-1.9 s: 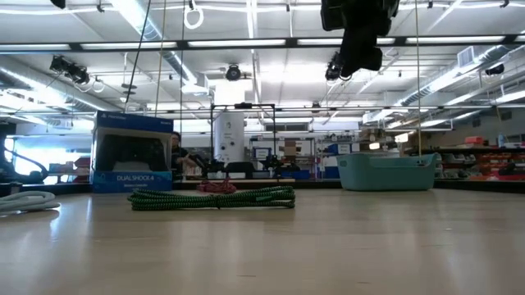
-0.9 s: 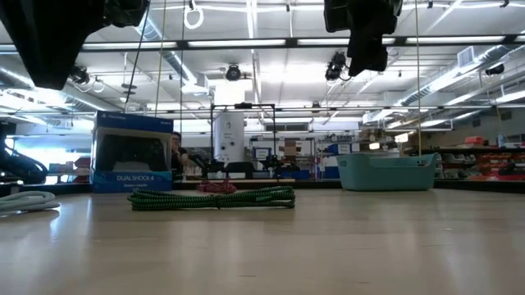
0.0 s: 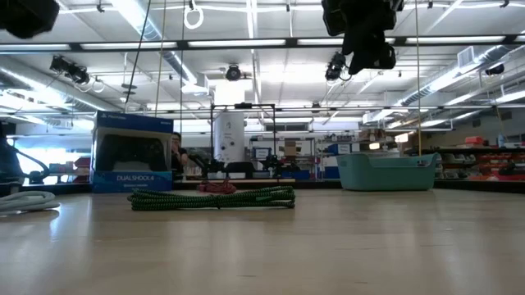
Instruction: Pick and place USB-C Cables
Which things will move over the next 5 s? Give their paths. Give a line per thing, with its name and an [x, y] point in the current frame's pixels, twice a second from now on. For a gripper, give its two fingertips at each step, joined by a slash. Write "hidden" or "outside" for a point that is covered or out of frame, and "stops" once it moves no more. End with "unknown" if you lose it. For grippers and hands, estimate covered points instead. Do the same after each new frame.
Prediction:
white coiled cable: [23, 202] [23, 202] [23, 202] [33, 194] [43, 186] [194, 37] [249, 5] [247, 9] [263, 18] [320, 68] [362, 120]
robot's left gripper: outside outside outside outside [2, 198]/[7, 197] [200, 42]/[203, 37] [258, 1]/outside [264, 2]/outside [264, 4]/outside [246, 3]/outside outside
robot's right gripper: [345, 54]/[352, 73] [349, 51]/[357, 69] [352, 46]/[360, 66] [351, 47]/[359, 67] [349, 47]/[356, 67] outside/[288, 2] outside/[277, 1] outside/[249, 9] [249, 8]/[252, 18] [293, 61]/[295, 63] [352, 116]/[352, 116]

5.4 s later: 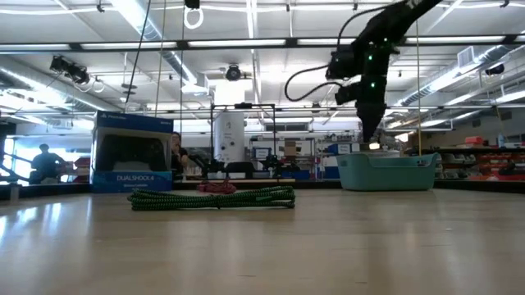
green braided cable: [212, 199] [212, 199] [212, 199] [212, 199] [212, 199] [212, 199] [217, 198] [257, 166] [283, 93] [285, 55] [286, 51]
robot's left gripper: outside outside [231, 39]/[238, 24] [165, 79]/[171, 62] [151, 148]/[154, 141] [153, 193]/[152, 192] [165, 205]/[163, 205] [221, 178]/[223, 176] [277, 76]/[278, 74] [280, 41]/[281, 39] [280, 42]/[281, 40]
robot's right gripper: [366, 141]/[366, 141] [369, 153]/[370, 150] [344, 126]/[350, 129] [307, 68]/[311, 84] [295, 21]/[300, 46] outside/[300, 27] outside/[299, 26] [296, 2]/[300, 31] [327, 46]/[332, 64] [271, 31]/[279, 49] [267, 21]/[271, 33]

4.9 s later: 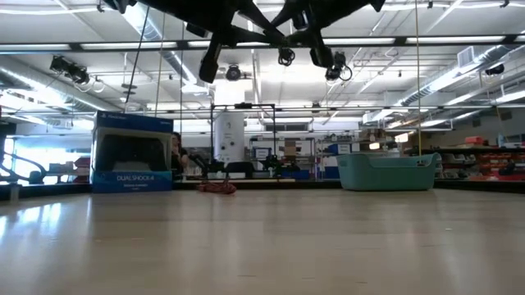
green braided cable: [285, 51] [287, 50] [289, 50] [299, 61] [338, 97] [367, 117] [379, 144] hidden hidden hidden hidden
robot's left gripper: [280, 41]/[281, 38] [278, 48]/[279, 46] [282, 41]/[282, 39] [284, 49]/[287, 40] [265, 43]/[271, 26] [254, 43]/[260, 27] [256, 39]/[262, 23] [255, 40]/[262, 23] [203, 117]/[214, 110] [192, 139]/[203, 133] [202, 170]/[213, 165]
robot's right gripper: [264, 32]/[269, 45] [301, 31]/[306, 44] [268, 38]/[280, 64] [275, 53]/[276, 56] [319, 102]/[320, 103] [354, 125]/[354, 125] [369, 154]/[369, 154] [369, 157]/[371, 154] [316, 92]/[325, 101] [286, 53]/[293, 70] [288, 43]/[295, 64]

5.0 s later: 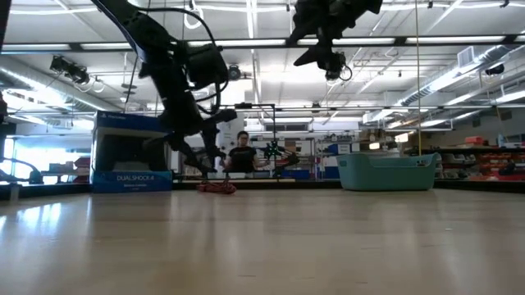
red coiled cable: [217, 188] [218, 188] [219, 188] [229, 190] [236, 191] [244, 192] [250, 193] [252, 193] [260, 193] [275, 143] [286, 95]
robot's left gripper: [202, 170]/[213, 165] [219, 184]/[229, 177] [214, 190]/[224, 184] [222, 195]/[225, 193] [231, 197]/[242, 191] [260, 177]/[275, 164] [242, 189]/[257, 177] [245, 188]/[259, 177] [240, 217]/[256, 206] [270, 194]/[271, 193] [280, 94]/[280, 93]
robot's right gripper: [288, 43]/[295, 64] [300, 49]/[306, 69] [301, 50]/[308, 70] [300, 50]/[308, 71] [298, 49]/[306, 70] [297, 49]/[305, 69] [298, 48]/[306, 69] [298, 48]/[305, 69] [299, 47]/[307, 68] [299, 50]/[307, 70] [310, 59]/[318, 78]

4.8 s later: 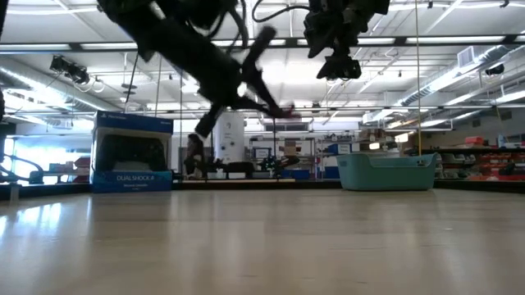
red coiled cable: [284, 112] [290, 70] [295, 59] [331, 94] [369, 135] [387, 154] [393, 162] [396, 166] stops
robot's left gripper: [281, 118]/[281, 117] [285, 76]/[286, 74] [289, 64]/[289, 62] [289, 68]/[293, 55] [301, 22]/[303, 1] outside outside [296, 0]/outside [299, 7]/outside outside outside
robot's right gripper: [309, 56]/[317, 76] [285, 50]/[296, 70] [278, 59]/[290, 77] [309, 86]/[310, 86] [359, 135]/[359, 135] [371, 151]/[371, 151] [380, 168]/[380, 168] [379, 168]/[379, 168] [370, 159]/[371, 159] [334, 82]/[337, 87] [338, 23]/[340, 33]

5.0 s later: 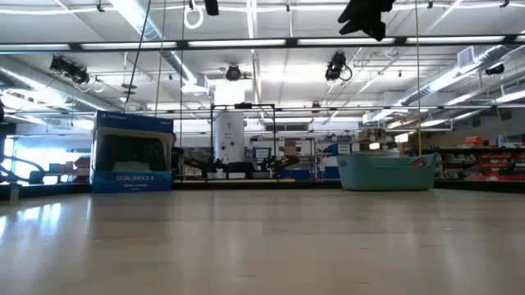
robot's right gripper: [338, 23]/[340, 33] [367, 108]/[371, 111] [364, 149]/[370, 149] [372, 150]/[377, 149] [379, 151]/[380, 149] [373, 151]/[373, 150] [379, 162]/[377, 160] [381, 165]/[378, 164] [387, 173]/[384, 172] [382, 172]/[382, 172] [370, 153]/[369, 154]

